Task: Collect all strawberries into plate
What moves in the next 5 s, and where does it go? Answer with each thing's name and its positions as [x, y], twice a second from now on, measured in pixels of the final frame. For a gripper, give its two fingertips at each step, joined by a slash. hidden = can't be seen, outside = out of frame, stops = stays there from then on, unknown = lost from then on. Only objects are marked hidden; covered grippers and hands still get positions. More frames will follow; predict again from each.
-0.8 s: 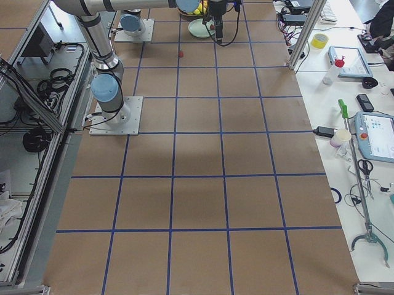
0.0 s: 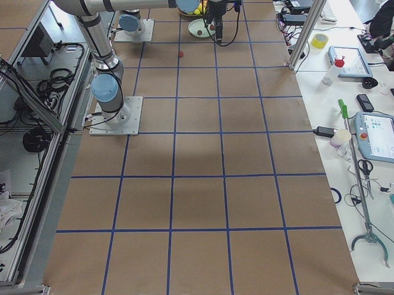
red strawberry: [181, 54] [181, 54] [181, 54] [181, 54] [181, 54] [183, 54] [184, 54] [189, 47] [196, 37] [203, 27] hidden
robot's left gripper: [203, 21]/[205, 29] [193, 37]/[198, 45] [184, 47]/[188, 56] [180, 49]/[184, 58] [180, 49]/[182, 58] [181, 52]/[182, 57] [183, 53]/[184, 56] [197, 41]/[198, 44] [205, 22]/[206, 25] [202, 18]/[203, 22] [207, 6]/[208, 14]

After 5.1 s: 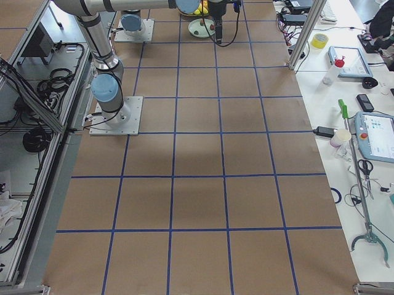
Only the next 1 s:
robot's left gripper: [209, 4]/[210, 12] outside outside

